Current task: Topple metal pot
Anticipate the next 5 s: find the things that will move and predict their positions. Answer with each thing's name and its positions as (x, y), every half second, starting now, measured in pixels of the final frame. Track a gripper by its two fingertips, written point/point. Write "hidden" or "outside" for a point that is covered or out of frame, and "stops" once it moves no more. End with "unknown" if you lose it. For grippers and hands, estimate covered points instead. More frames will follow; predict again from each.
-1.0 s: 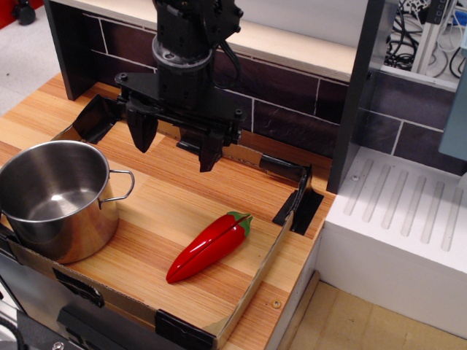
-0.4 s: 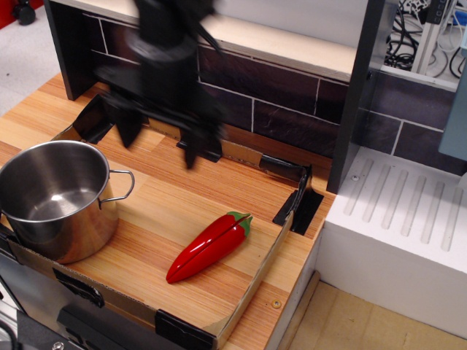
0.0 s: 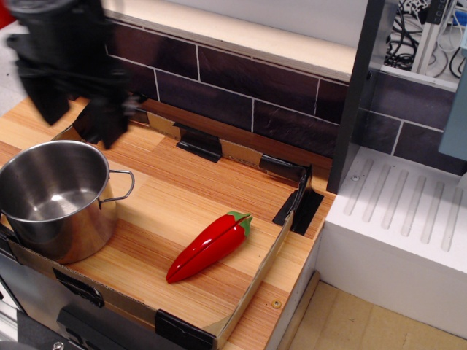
metal pot: (59, 201) (59, 201) (59, 201) (59, 201) (63, 204) (90, 196) (123, 148) (135, 130) (131, 120) (142, 136) (147, 152)
black robot gripper: (51, 124)/(108, 148) (9, 126)/(33, 153) (0, 142)/(32, 168) (8, 159)/(45, 182) (26, 176)/(37, 184) (41, 165)/(51, 172) (70, 119)/(79, 125) (96, 114)/(105, 121) (120, 117)/(130, 125) (130, 146)/(139, 155) (134, 176)/(143, 186)

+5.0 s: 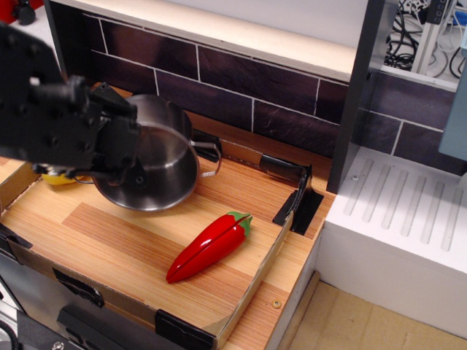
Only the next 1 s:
metal pot: (147, 152) (156, 160) (158, 160)
black robot gripper: (134, 176)/(143, 186) (77, 143)/(147, 170) (55, 112)/(123, 134)

